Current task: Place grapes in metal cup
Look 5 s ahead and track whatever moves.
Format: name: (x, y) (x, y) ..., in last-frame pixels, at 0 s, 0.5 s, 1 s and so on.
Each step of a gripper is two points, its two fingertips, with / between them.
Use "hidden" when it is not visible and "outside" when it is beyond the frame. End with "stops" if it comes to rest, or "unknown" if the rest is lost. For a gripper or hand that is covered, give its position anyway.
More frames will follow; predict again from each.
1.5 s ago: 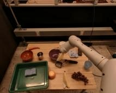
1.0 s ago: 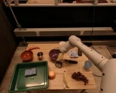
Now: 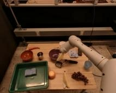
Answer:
robot's right gripper: (57, 59)/(54, 49) (57, 59)/(54, 49) (58, 58)/(56, 48) (63, 60)/(62, 49) (67, 63)/(66, 52) (67, 64)/(66, 53) (75, 71)/(75, 59) (80, 76)/(81, 64) (81, 77)/(83, 64) (81, 77)/(83, 65) (81, 80)/(80, 67)

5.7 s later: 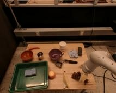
robot's right gripper: (80, 80)/(79, 67) (77, 80)/(76, 67) (74, 80)/(73, 67) (75, 80)/(73, 68) (79, 80)/(77, 67) (79, 80)/(77, 68) (78, 81)/(76, 69) (77, 81)/(76, 69) (76, 78)/(76, 72) (76, 75)/(76, 74) (75, 74)/(75, 74)

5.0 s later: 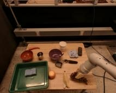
bunch of dark red grapes: (78, 77) (72, 71) (68, 66) (66, 64) (57, 57) (48, 49) (39, 43) (36, 45) (35, 49) (35, 49) (36, 49)
robot's right gripper: (75, 74)/(75, 74) (70, 69)/(70, 68) (66, 64)/(66, 63) (66, 64)/(66, 63) (63, 60)/(63, 59) (49, 47)/(49, 46) (38, 41)/(38, 40) (34, 43)/(34, 42) (33, 46)/(33, 45) (34, 47)/(33, 46) (34, 47)/(34, 46)

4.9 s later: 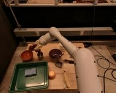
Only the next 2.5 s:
bunch of dark red grapes: (36, 49) (36, 50) (36, 51) (36, 51) (37, 52) (37, 52)
robot's right gripper: (34, 47)/(34, 46) (35, 47)/(35, 46) (35, 48)/(35, 47) (35, 49)/(35, 48) (35, 49)/(35, 49) (35, 50)/(35, 50)

